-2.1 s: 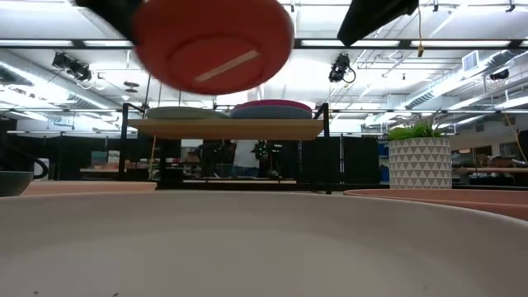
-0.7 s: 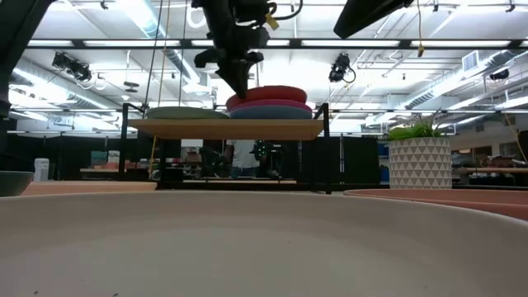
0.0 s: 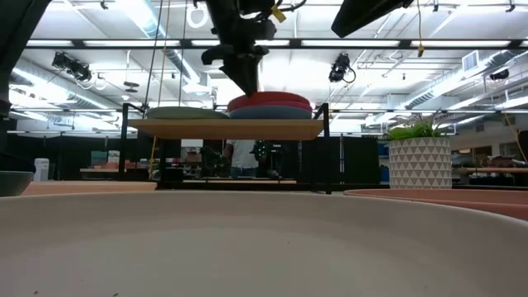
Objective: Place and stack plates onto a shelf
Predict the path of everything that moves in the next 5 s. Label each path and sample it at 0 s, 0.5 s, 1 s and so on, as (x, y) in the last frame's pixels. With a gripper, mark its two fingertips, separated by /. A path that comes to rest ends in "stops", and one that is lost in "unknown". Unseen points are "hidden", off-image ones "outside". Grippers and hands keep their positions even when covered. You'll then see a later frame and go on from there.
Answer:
robot's left gripper: (254, 94)/(249, 95) (263, 42)/(258, 42) (245, 8)/(238, 5) (181, 16)/(172, 10) (90, 64)/(72, 54) (65, 92)/(43, 83) (42, 132)/(17, 125) (75, 175)/(61, 174) (90, 183)/(82, 186) (87, 187)/(78, 189) (87, 175)/(79, 176)
robot's right gripper: (335, 34)/(339, 37) (350, 63)/(353, 65) (307, 12)/(312, 19) (271, 41)/(274, 46) (278, 62)/(281, 66) (267, 59)/(270, 64) (269, 55)/(272, 61) (263, 65)/(266, 70) stops

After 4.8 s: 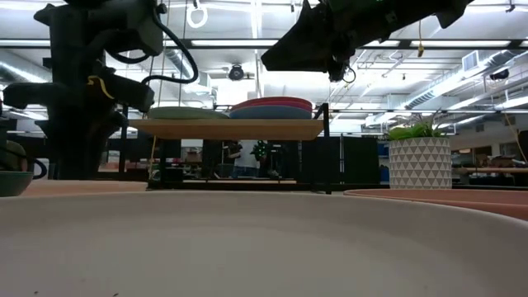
peach plate: (79, 190) (79, 190) (79, 190) (92, 183) (116, 144) (165, 44) (182, 64) (176, 100) (178, 102) (183, 108) (184, 109)
robot's left gripper: (89, 179)/(81, 180) (84, 180)/(76, 181) (83, 189)/(74, 191) (81, 200)/(79, 200) (81, 125)/(81, 124) outside (174, 59)/(173, 59) (161, 96)/(160, 96) (167, 96)/(166, 96) (166, 94)/(161, 93) (167, 107)/(164, 107)
robot's right gripper: (263, 62)/(266, 67) (264, 60)/(267, 66) (264, 59)/(267, 64) (265, 58)/(267, 64) (270, 65)/(273, 69) (272, 62)/(275, 67) (271, 59)/(274, 64) (271, 59)/(273, 63) (270, 58)/(273, 63) (281, 80)/(283, 83) (285, 91)/(287, 92)

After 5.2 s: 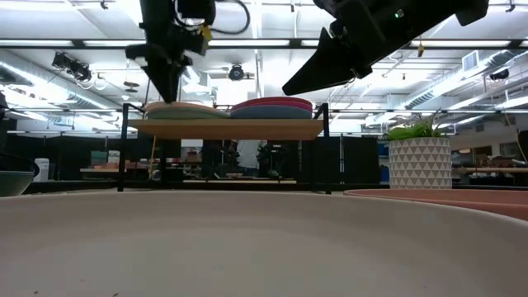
dark green plate: (7, 184) (7, 184) (7, 184) (6, 185) (2, 184) (5, 163) (60, 63) (233, 23) (271, 64) (272, 84) (272, 101)
robot's left gripper: (172, 103)/(168, 104) (146, 68)/(139, 63) (37, 125)/(12, 116) (11, 186)/outside (27, 163)/outside outside (80, 74)/(80, 74) (229, 34)/(229, 34) (245, 80)/(245, 80) (241, 99)/(241, 99) (248, 93)/(252, 89)
robot's right gripper: (284, 93)/(286, 94) (288, 98)/(290, 100) (286, 92)/(288, 95) (286, 90)/(287, 94) (286, 90)/(287, 94) (286, 91)/(288, 95) (289, 93)/(290, 97) (299, 85)/(300, 90) (286, 63)/(288, 71) stops

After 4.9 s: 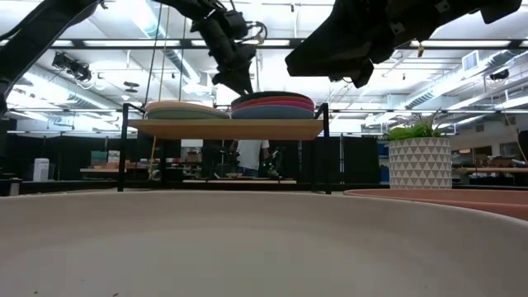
off-white plate: (235, 256) (235, 256) (235, 256) (235, 256) (235, 256) (235, 256) (235, 256) (215, 254) (163, 244) (144, 143) (203, 79)
robot's left gripper: (244, 98)/(249, 94) (249, 94)/(249, 89) (263, 41)/(257, 30) (248, 95)/(237, 84) (216, 158)/(196, 152) (172, 161)/(153, 154) (206, 160)/(200, 154) (201, 200)/(194, 203) (188, 210)/(187, 210) (200, 72)/(200, 72) (191, 71)/(191, 71)
robot's right gripper: (287, 65)/(289, 72) (288, 66)/(289, 73) (345, 77)/(345, 83) (389, 54)/(387, 61) (369, 51)/(369, 61) (367, 55)/(367, 64) (363, 50)/(363, 58) (363, 45)/(363, 54) (363, 44)/(362, 53) (363, 44)/(362, 53) (354, 45)/(354, 53)

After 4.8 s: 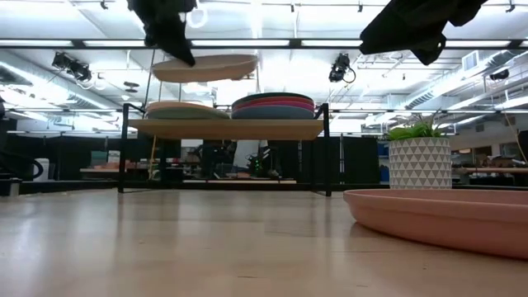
off-white plate: (205, 68) (200, 95) (198, 93) (196, 94) (193, 99) (190, 104) stops
terracotta plate: (483, 223) (483, 223) (483, 223) (483, 223) (483, 223) (483, 223) (483, 223) (483, 223) (483, 223) (456, 224) (389, 226)
robot's left gripper: (193, 66)/(193, 66) (183, 97)/(183, 96) (188, 101)/(188, 101) (174, 92)/(175, 92) (176, 105)/(177, 105) (180, 95)/(182, 91) (202, 63)/(197, 56) (198, 74)/(178, 67) (188, 103)/(167, 98) (195, 99)/(175, 94) (147, 113)/(104, 107)
robot's right gripper: (361, 44)/(360, 53) (352, 46)/(352, 54) (352, 46)/(352, 54) (352, 45)/(352, 54) (353, 45)/(353, 54) (353, 45)/(353, 54) (356, 85)/(356, 92) (432, 138)/(426, 140) outside outside (504, 179)/(493, 181)

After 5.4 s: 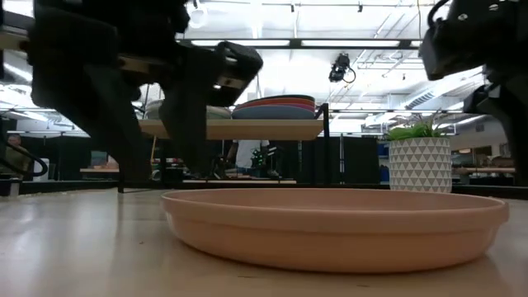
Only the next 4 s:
terracotta plate: (335, 229) (284, 200) (236, 145) (204, 50) (190, 92) (189, 105) stops
robot's left gripper: (198, 167)/(151, 171) (169, 216)/(147, 219) (133, 96)/(132, 96) (184, 39)/(184, 39) (183, 85)/(183, 85) (188, 100)/(186, 99) (206, 59)/(203, 53) (190, 49)/(182, 42) (152, 87)/(143, 81)
robot's right gripper: outside outside outside (517, 171)/(508, 172) (498, 163)/(490, 166) (495, 160)/(486, 163) (468, 154)/(461, 156) (369, 89)/(368, 91) (381, 99)/(380, 100)

